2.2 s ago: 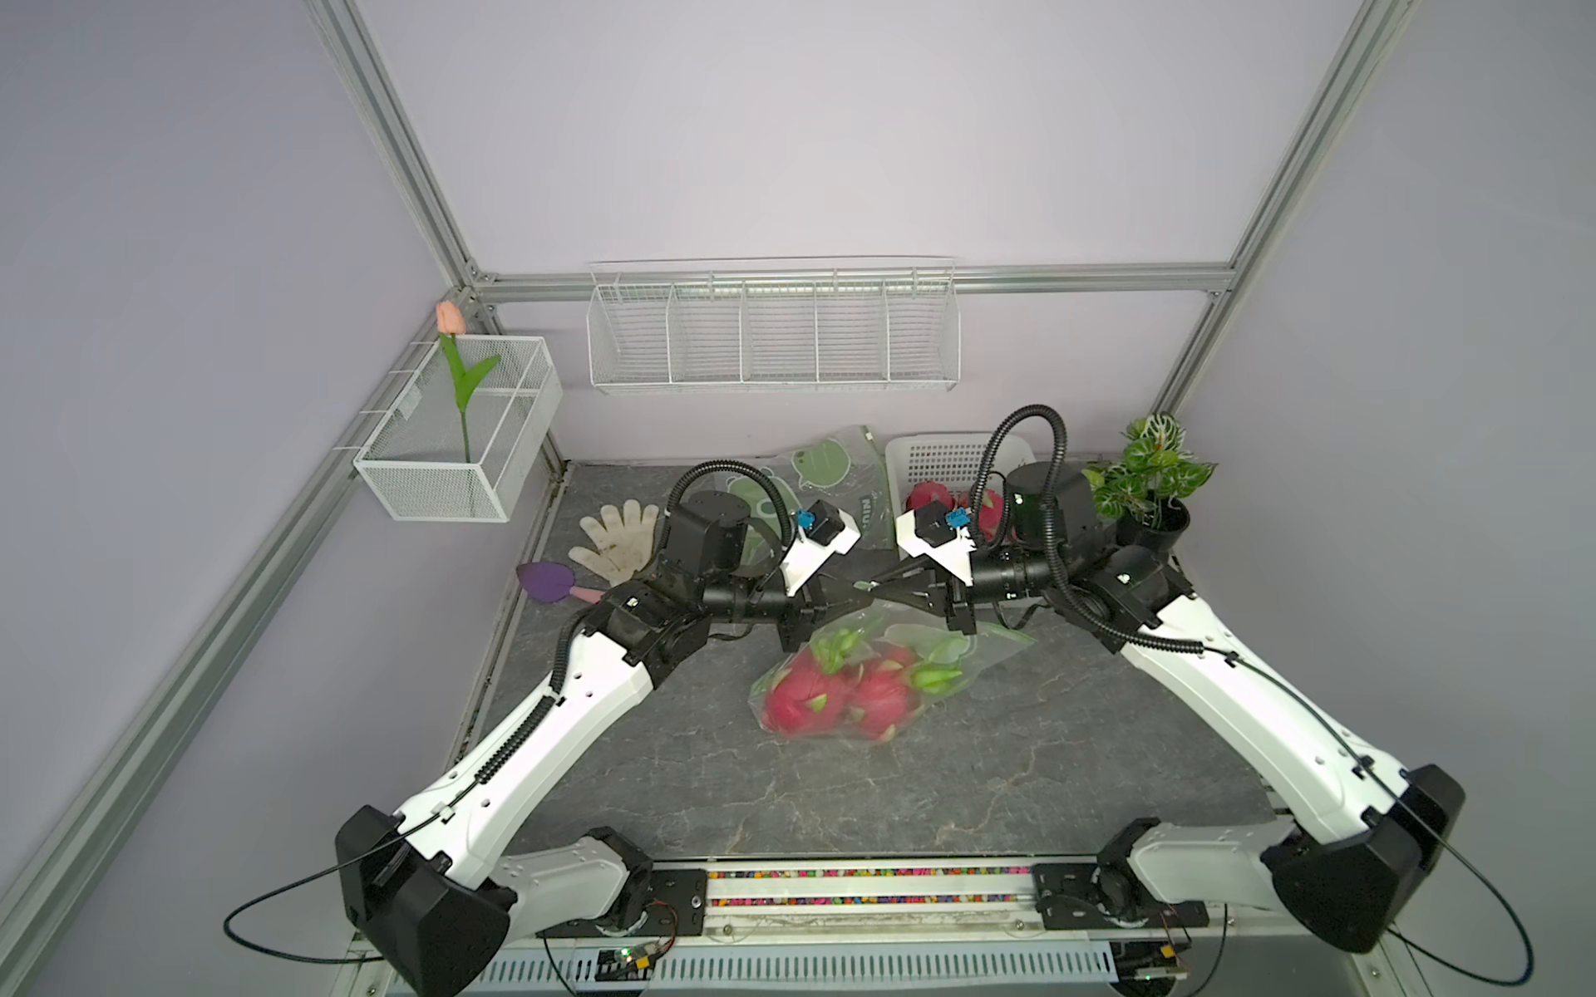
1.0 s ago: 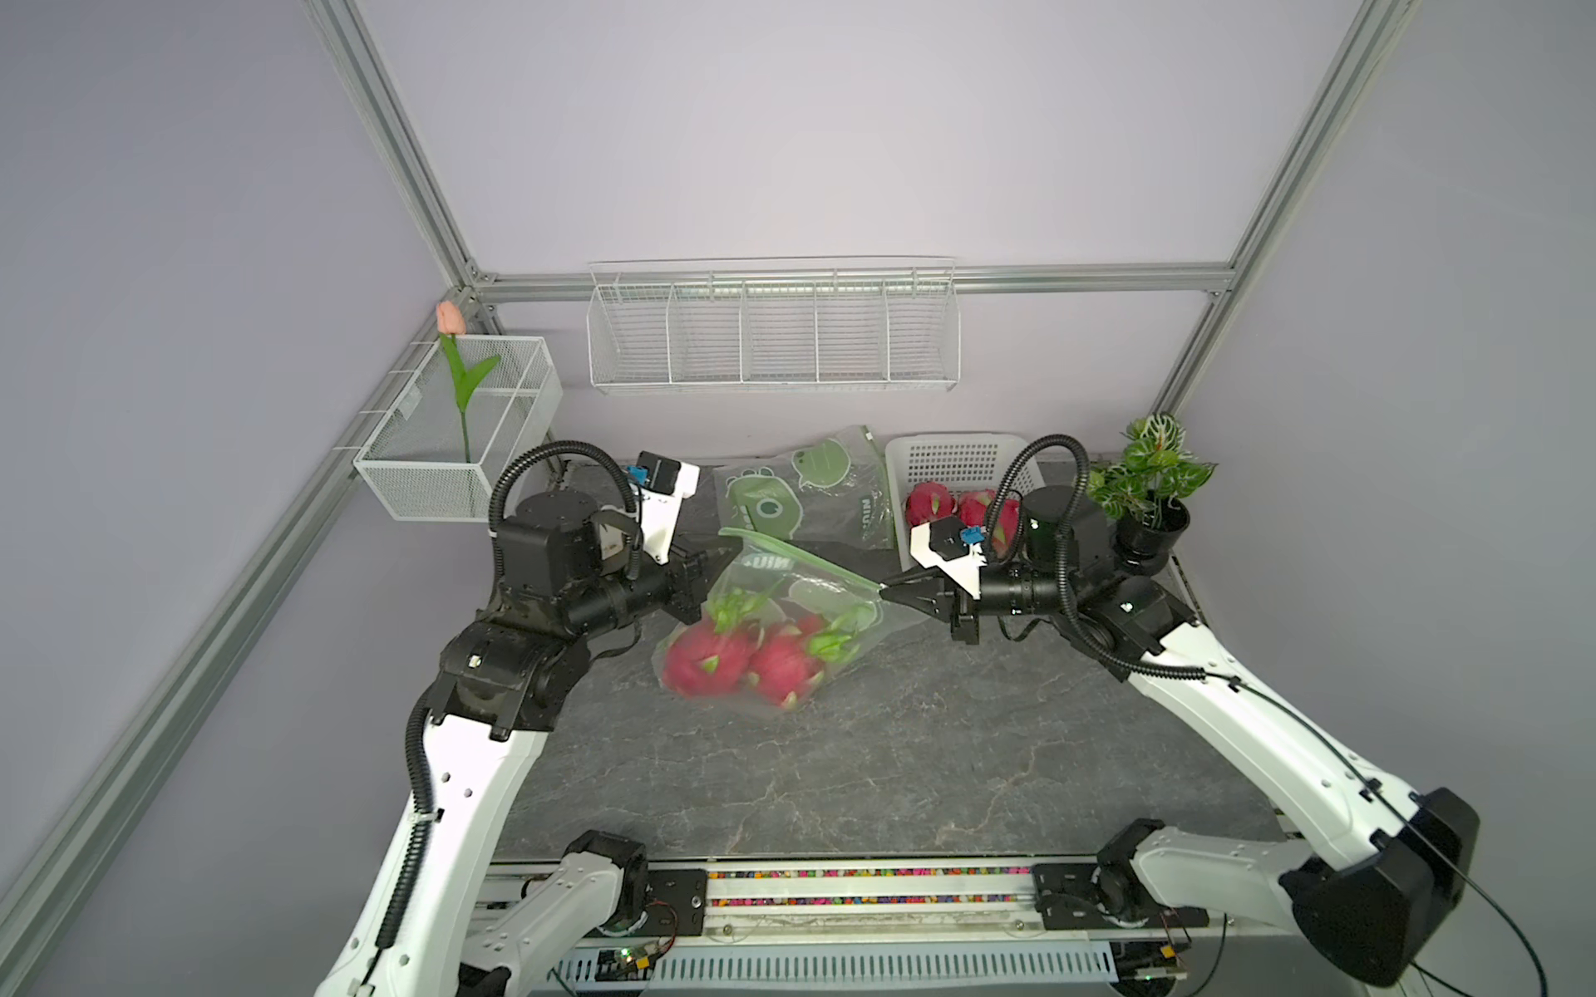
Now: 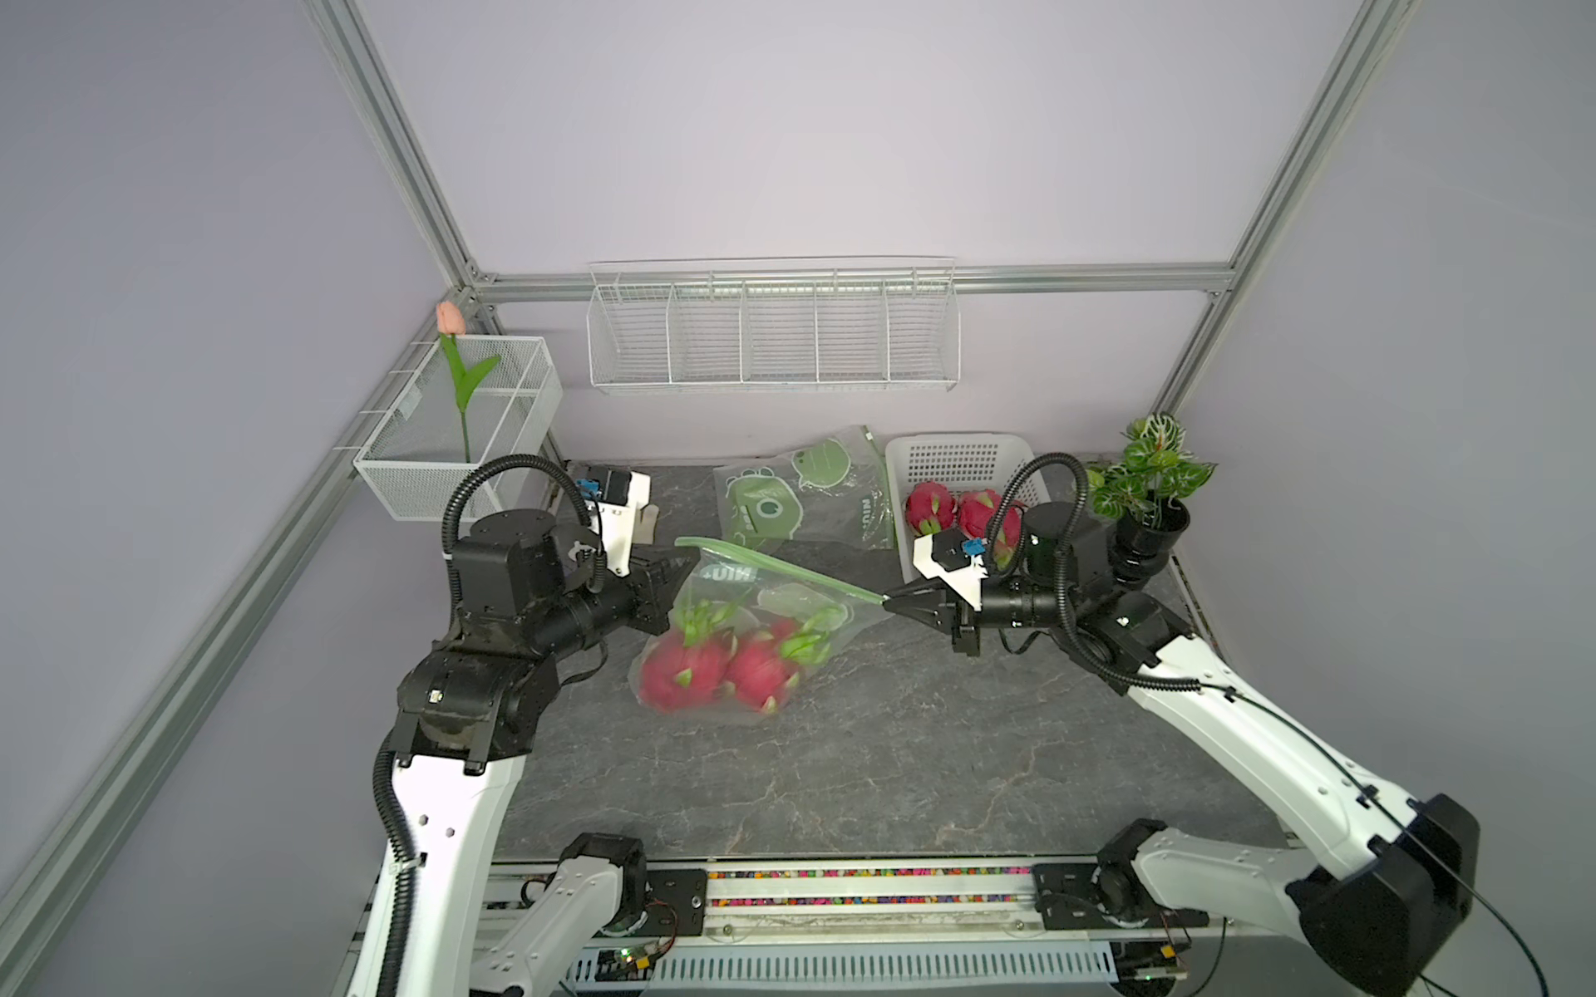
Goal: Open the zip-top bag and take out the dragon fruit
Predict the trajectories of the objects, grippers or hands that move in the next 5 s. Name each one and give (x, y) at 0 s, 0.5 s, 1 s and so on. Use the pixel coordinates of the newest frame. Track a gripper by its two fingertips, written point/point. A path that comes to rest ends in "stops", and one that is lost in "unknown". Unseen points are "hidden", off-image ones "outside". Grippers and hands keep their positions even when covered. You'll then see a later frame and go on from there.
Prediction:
clear zip-top bag with green print: (748, 626) (787, 623) (825, 621) (830, 633) (833, 638) (833, 640) (833, 629) (775, 617) (728, 633) (756, 641) (761, 643)
pink dragon fruit: (771, 663) (810, 665) (850, 668) (858, 685) (858, 690) (858, 690) (858, 651) (793, 616) (741, 618) (763, 626) (771, 626)
pink dragon fruit: (686, 663) (732, 663) (778, 663) (786, 673) (786, 675) (786, 675) (798, 658) (749, 655) (703, 683) (726, 685) (738, 683)
robot's left gripper: (693, 551)/(694, 551) (715, 552)/(716, 552) (761, 558)/(763, 558) (739, 525)/(769, 533) (795, 531)/(826, 549) (840, 557)/(859, 576) (834, 565)/(835, 566) (754, 541)/(756, 541) (706, 564)/(708, 564) (766, 565)/(767, 565) (782, 565)/(783, 564)
robot's right gripper: (885, 604)/(885, 600) (902, 608)/(903, 604) (912, 597)/(914, 593) (911, 612)/(912, 608) (912, 618)/(913, 613) (915, 621)/(916, 616) (917, 617)/(919, 610) (924, 622)/(934, 583) (908, 567)/(921, 542) (854, 586)/(873, 570) (829, 594)/(849, 584)

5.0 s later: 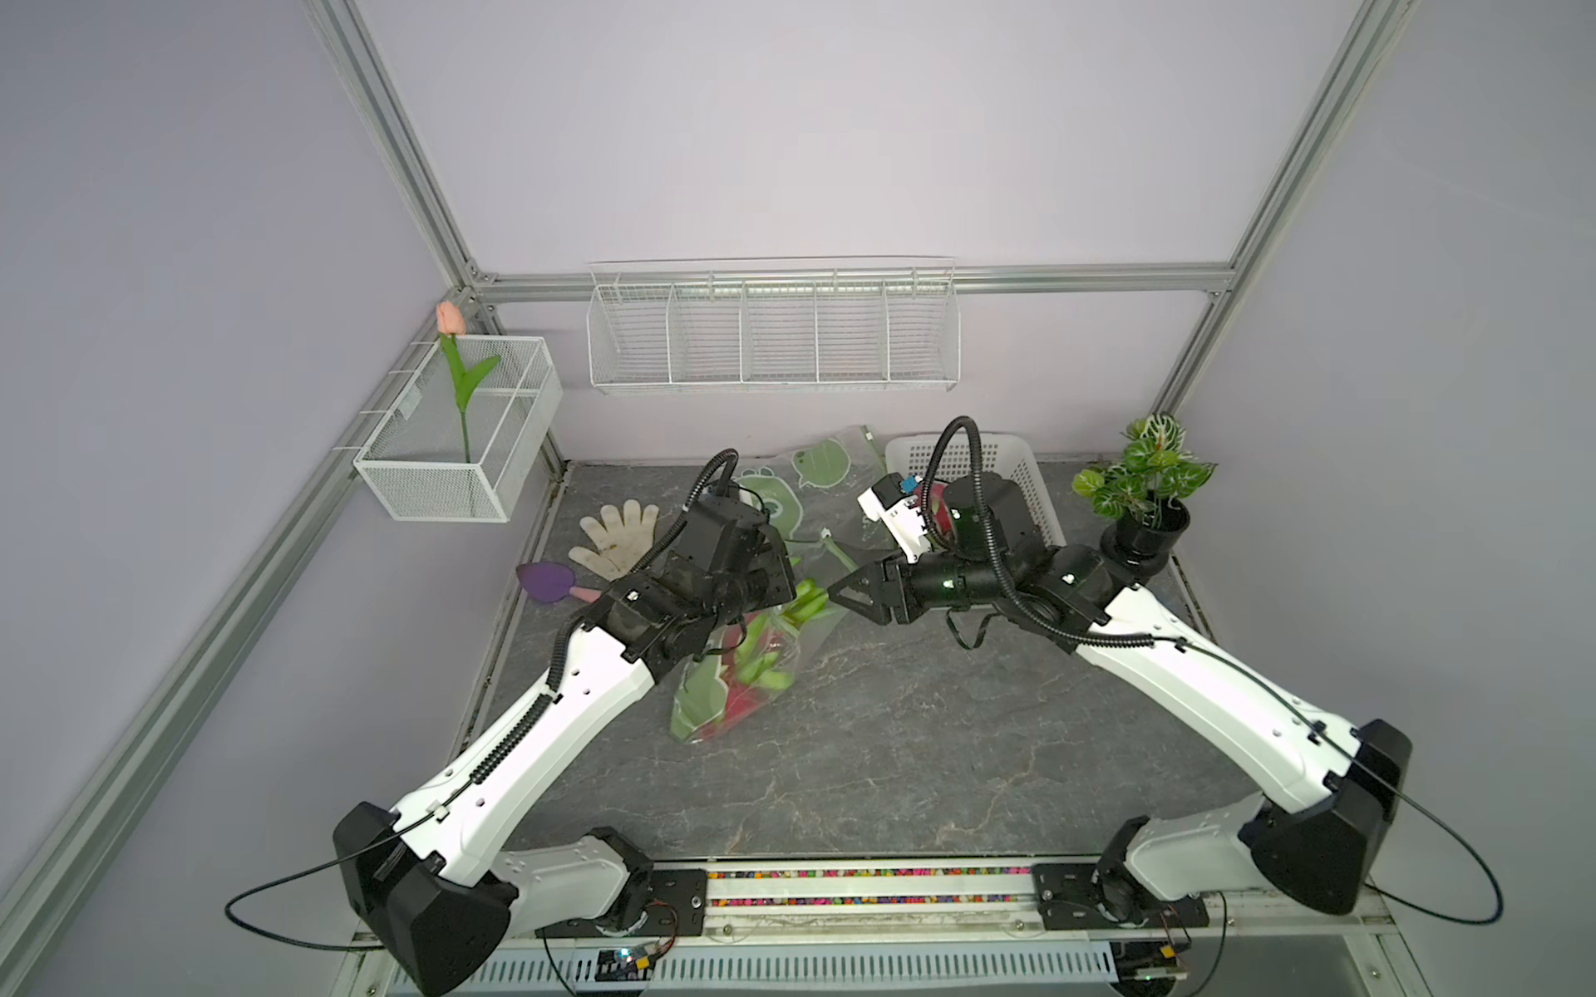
pink dragon fruit: (738, 683) (743, 684) (748, 685) (753, 685) (763, 680) (768, 680) stops
robot's left gripper: (782, 565)/(783, 564) (790, 563)/(792, 563) (799, 562)/(800, 561) (806, 565)/(807, 564) (819, 561)/(820, 560) (832, 564)/(834, 564) stops

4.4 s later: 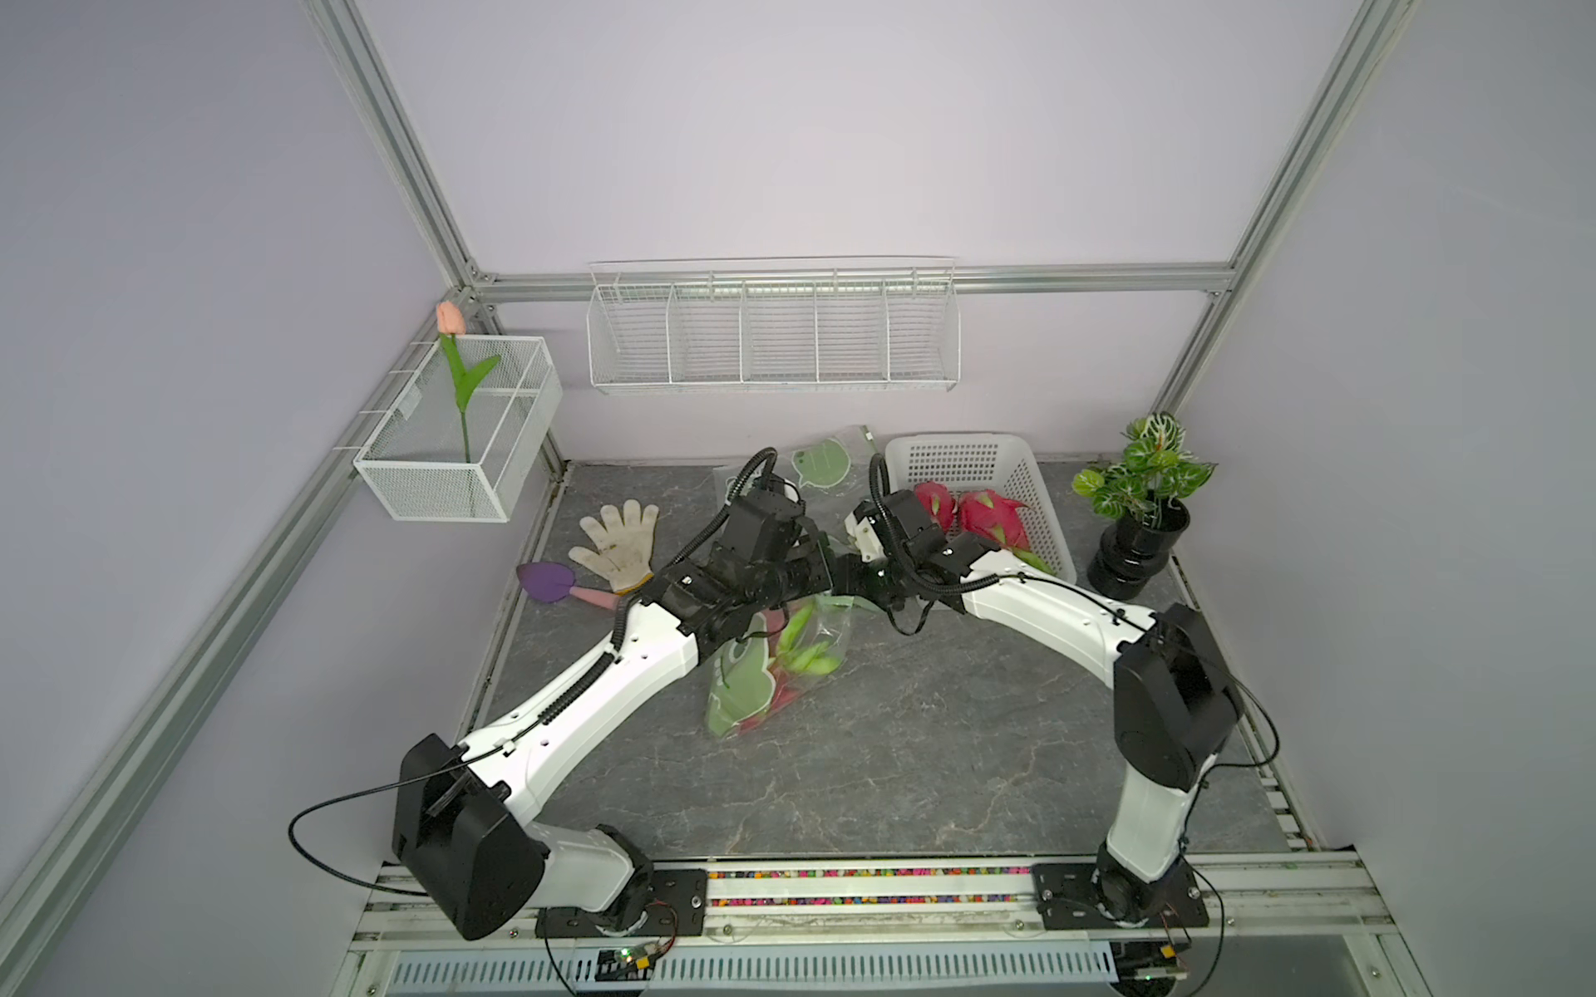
robot's right gripper: (819, 592)/(842, 596) (832, 590)/(859, 594) (838, 588)/(872, 591) (842, 584)/(877, 586) (852, 584)/(888, 584) (842, 589)/(878, 589) (818, 590)/(848, 596) (834, 594)/(870, 599) (846, 593)/(886, 596) (840, 574)/(872, 581) (839, 563)/(853, 566)

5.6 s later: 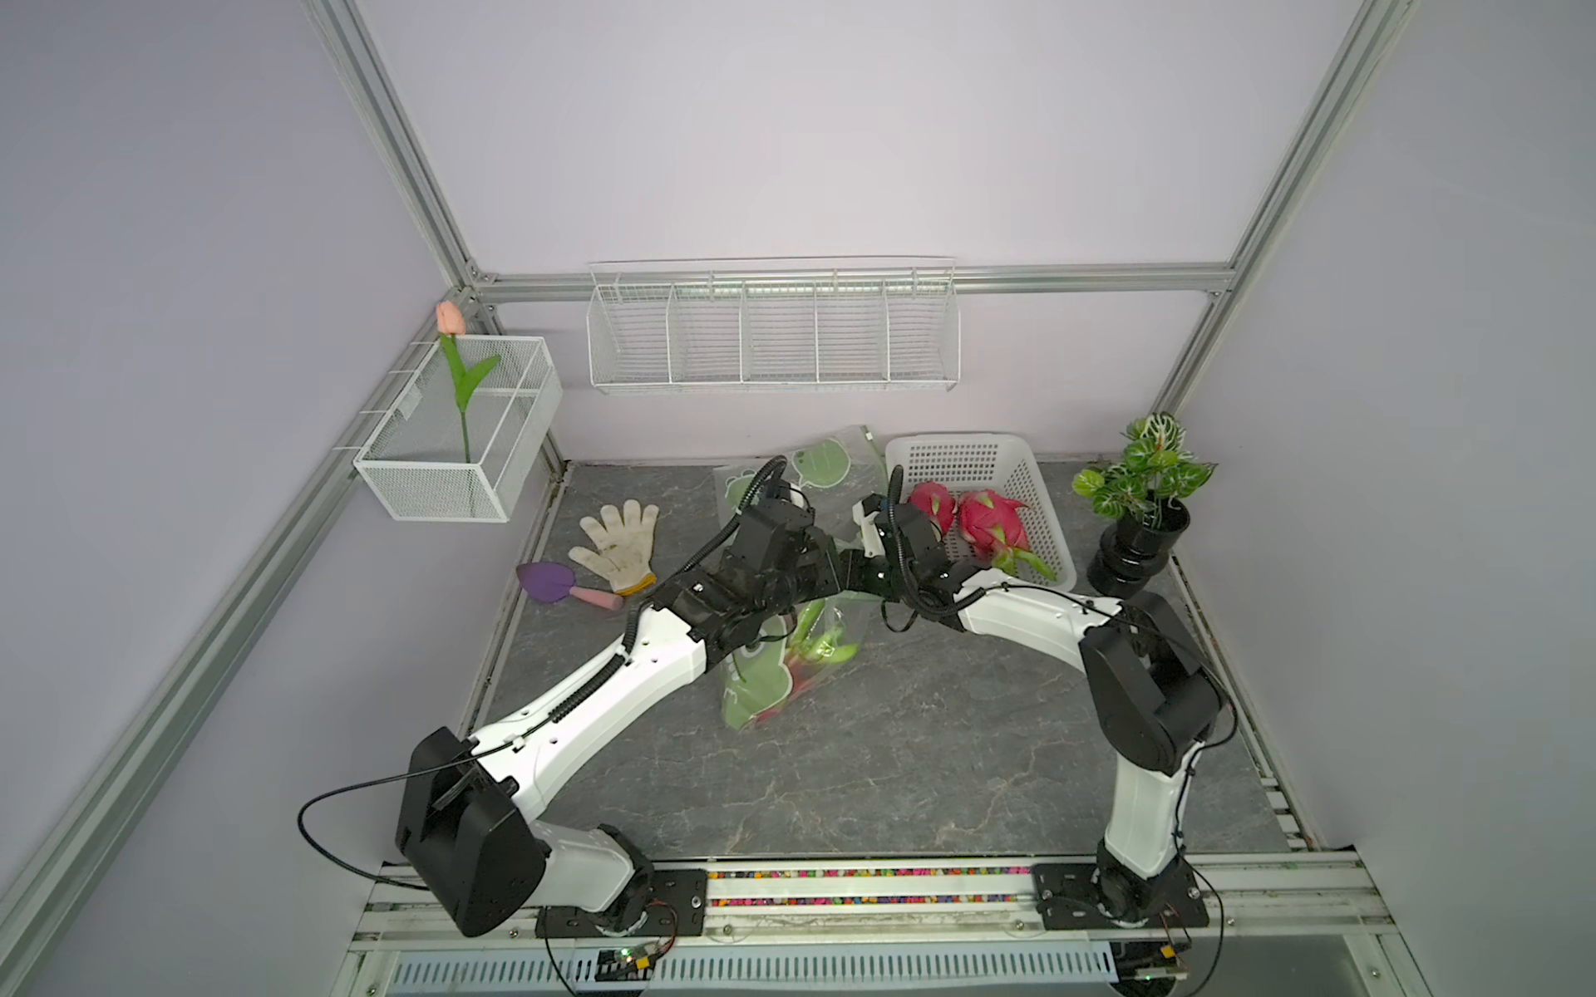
clear zip-top bag with green print: (795, 641) (798, 635) (817, 622) (828, 617) (840, 613) (844, 608) (838, 603) stops
pink dragon fruit: (801, 621) (800, 613) (815, 593) (828, 576) (842, 559) (841, 543) (832, 514) (885, 464) (980, 446) (983, 503) (975, 542)
pink dragon fruit: (788, 670) (791, 669) (808, 664) (824, 661) (840, 657) (845, 651) (845, 635) stops
robot's left gripper: (834, 557)/(835, 556) (811, 546)/(812, 545) (781, 543)/(782, 543) (785, 545)/(786, 545) (792, 544)/(794, 544) (782, 546)/(783, 546) (775, 548)/(776, 548) stops
robot's right gripper: (825, 570)/(835, 571) (828, 561)/(830, 561) (831, 557)/(832, 557) (845, 550)/(847, 550) (858, 529)/(859, 528) (867, 503)/(868, 503) (880, 462)/(881, 462) (941, 407)/(942, 406) (1034, 385)/(1036, 385) (1014, 450)/(1016, 451) (995, 498)/(997, 498)

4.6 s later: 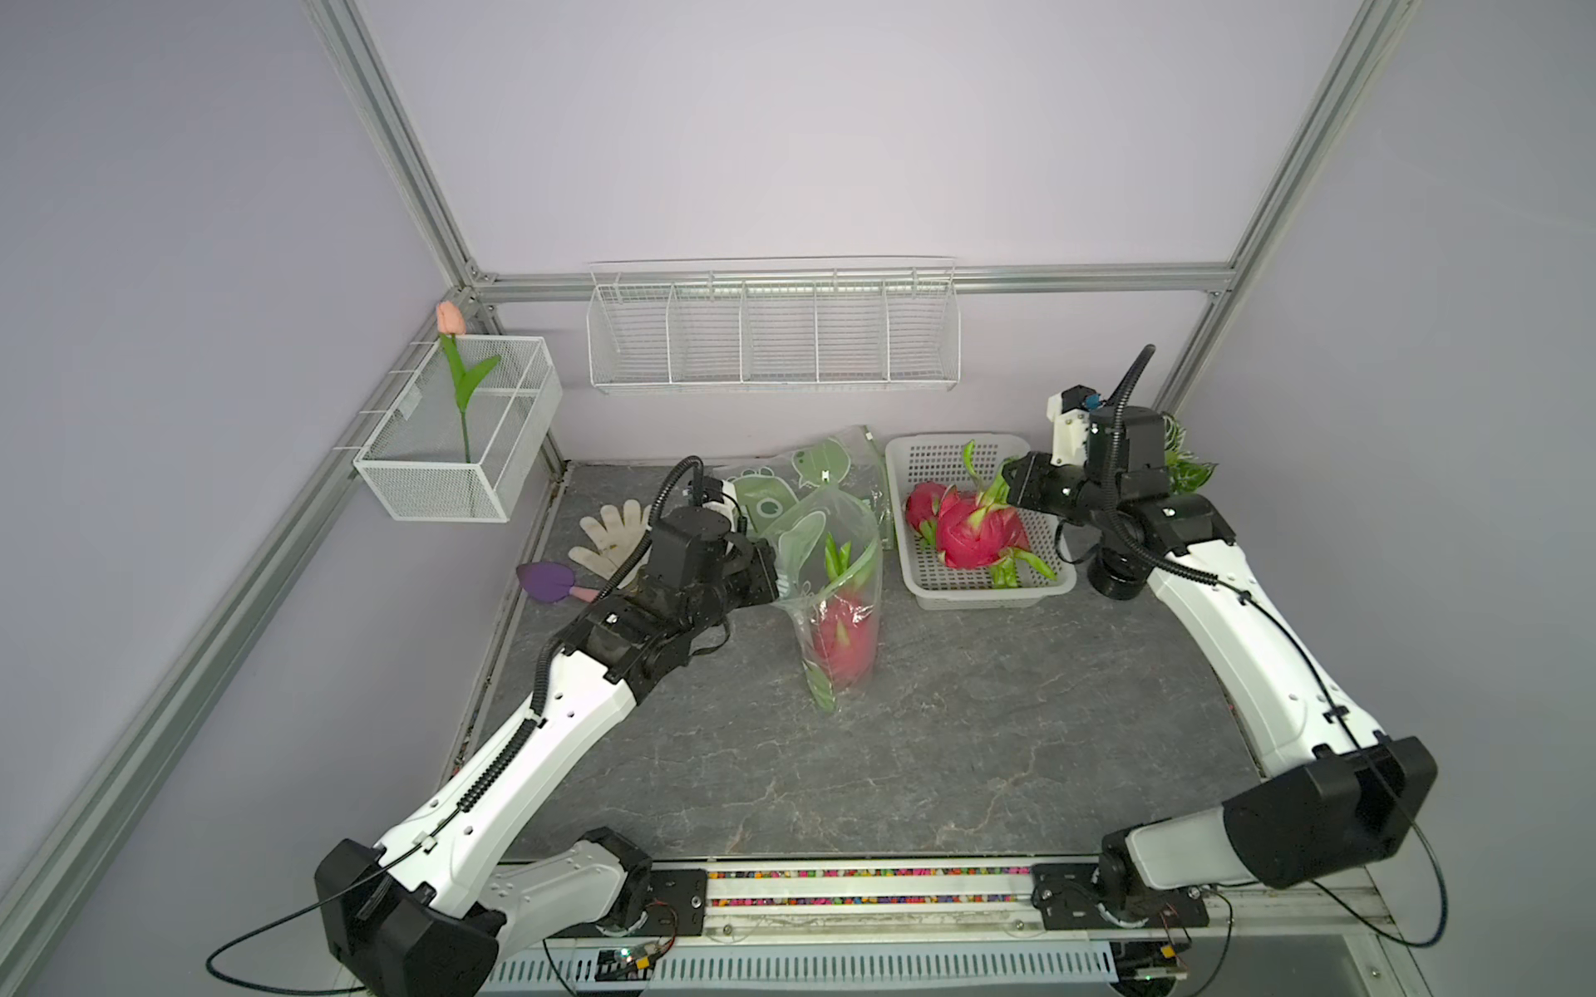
pink dragon fruit: (975, 526) (974, 546) (957, 548) (950, 544) (956, 551) (959, 556) (963, 560) (962, 562) (960, 563) hidden hidden
robot's left gripper: (770, 553)/(772, 553) (772, 555)/(773, 554) (772, 555)/(774, 554) (772, 555)/(774, 554) (771, 556)/(773, 555) (771, 557)/(772, 557) (781, 555)/(782, 554) (811, 542)/(812, 541) (817, 546)/(818, 546) (823, 558)/(824, 558) (827, 559)/(829, 559)
robot's right gripper: (1005, 470)/(1006, 470) (994, 498)/(996, 498) (980, 505)/(982, 506) (978, 496)/(980, 496) (970, 487)/(976, 488) (963, 490)/(991, 497) (957, 482)/(988, 485) (884, 513)/(910, 509) (866, 547)/(893, 546) (855, 564)/(885, 564) (858, 584)/(890, 583)

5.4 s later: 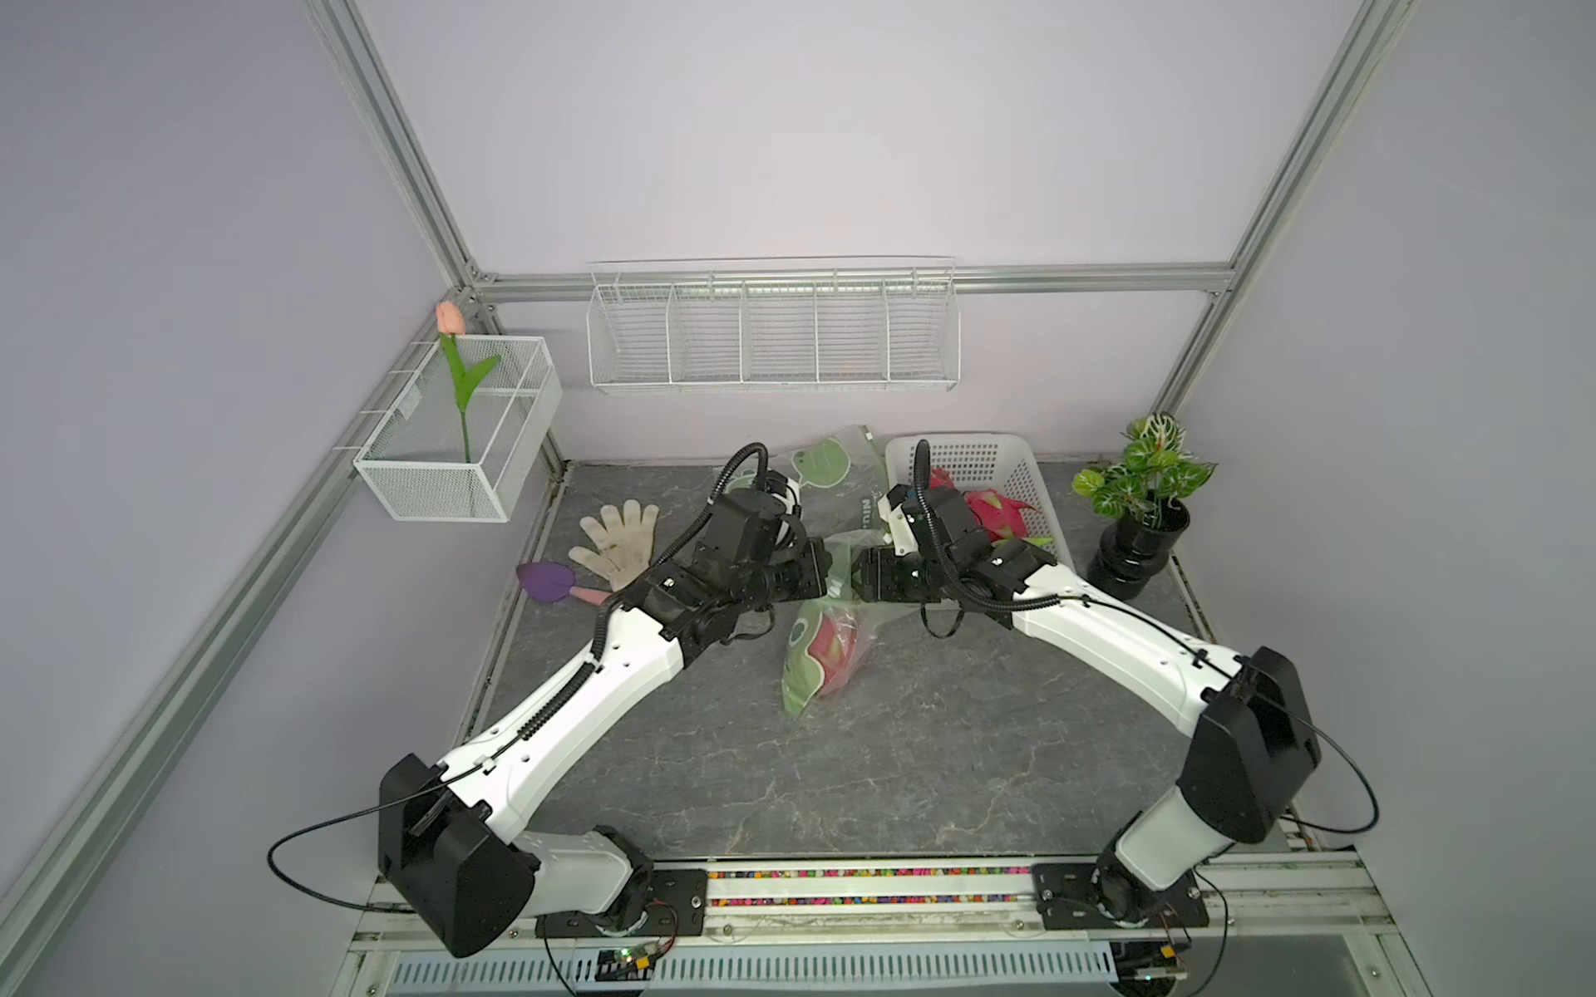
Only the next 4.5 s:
pink dragon fruit: (833, 638) (831, 636) (828, 634) (825, 634) (822, 636) (821, 636) (823, 636) (825, 633) (830, 621) (841, 596)
robot's left gripper: (827, 559)/(829, 559) (820, 558)/(822, 558) (814, 552)/(816, 552) (812, 548)/(813, 547) (810, 550)/(811, 550) (813, 553)/(815, 553) (814, 553)/(816, 553) (799, 544)/(800, 544) (785, 546)/(787, 545) (777, 547)/(778, 547)
robot's right gripper: (847, 576)/(879, 577) (825, 565)/(855, 566) (818, 553)/(841, 554) (804, 564)/(832, 564) (789, 574)/(824, 570) (786, 579)/(817, 573) (796, 575)/(804, 573) (807, 571)/(809, 571) (814, 556)/(815, 555) (823, 538)/(825, 537)

